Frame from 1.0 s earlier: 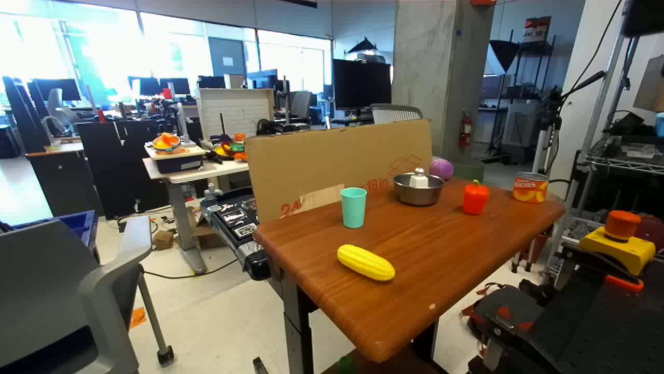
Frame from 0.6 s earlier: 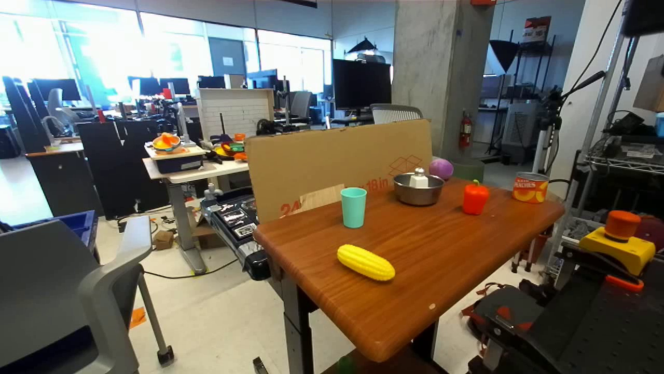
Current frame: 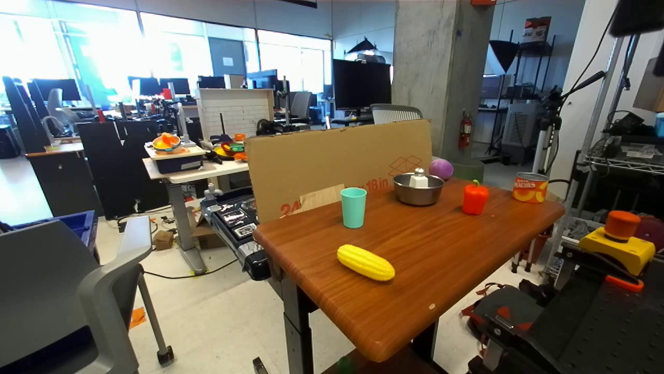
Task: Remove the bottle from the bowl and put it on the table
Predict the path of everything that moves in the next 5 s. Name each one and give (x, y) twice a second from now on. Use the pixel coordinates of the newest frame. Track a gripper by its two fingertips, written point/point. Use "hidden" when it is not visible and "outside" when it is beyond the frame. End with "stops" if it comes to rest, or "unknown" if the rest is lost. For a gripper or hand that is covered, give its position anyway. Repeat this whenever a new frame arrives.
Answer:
white bottle with silver cap: (419, 186) (419, 186) (419, 186) (419, 186) (419, 186) (419, 186) (419, 186) (415, 180) (409, 149) (411, 145) (431, 194)
gripper: outside/(640, 35) (513, 75)/(457, 51) (457, 108)/(411, 94) (439, 136)/(399, 130) (438, 143)/(401, 140) (438, 161)/(401, 160) (430, 174)/(404, 174) (418, 165)/(408, 165) (412, 129)/(402, 129) (414, 118)/(402, 116) (435, 173)/(423, 172)

